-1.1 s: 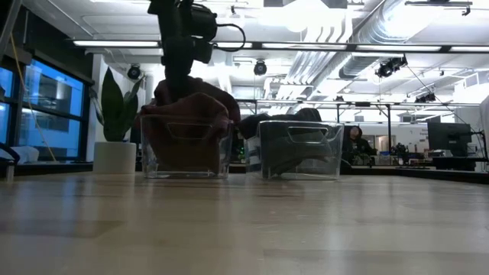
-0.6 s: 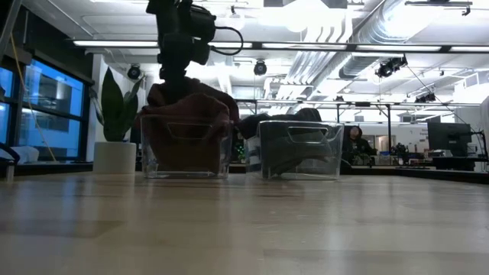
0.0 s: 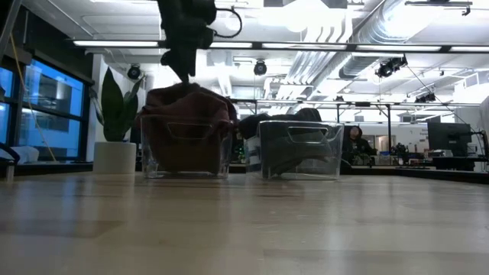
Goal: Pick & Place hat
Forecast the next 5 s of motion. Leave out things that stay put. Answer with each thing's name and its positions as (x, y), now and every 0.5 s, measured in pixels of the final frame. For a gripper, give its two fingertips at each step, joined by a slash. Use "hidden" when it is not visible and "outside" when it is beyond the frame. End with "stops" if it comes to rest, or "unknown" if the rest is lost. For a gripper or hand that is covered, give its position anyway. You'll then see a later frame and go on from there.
robot's left gripper: (187, 85)/(193, 78) (197, 61)/(206, 49) (218, 21)/outside outside outside outside outside outside outside outside outside
robot's right gripper: outside outside outside outside outside outside (394, 5)/(394, 5) (389, 19)/(389, 19) (386, 22)/(386, 22) (383, 33)/(383, 33) (382, 38)/(382, 38)

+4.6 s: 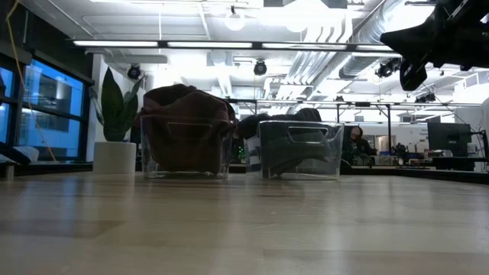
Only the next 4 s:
robot's left gripper: outside outside outside (136, 11)/outside (137, 64)/(130, 35) (138, 70)/(132, 42) (139, 80)/(135, 53) (141, 82)/(138, 56) (141, 84)/(139, 58)
robot's right gripper: (383, 35)/(383, 35) (382, 38)/(382, 38) (382, 39)/(382, 39) (382, 38)/(382, 38) (387, 28)/(387, 28) (393, 8)/(393, 8) (390, 28)/(390, 28) (387, 67)/(387, 67) (387, 75)/(387, 75)

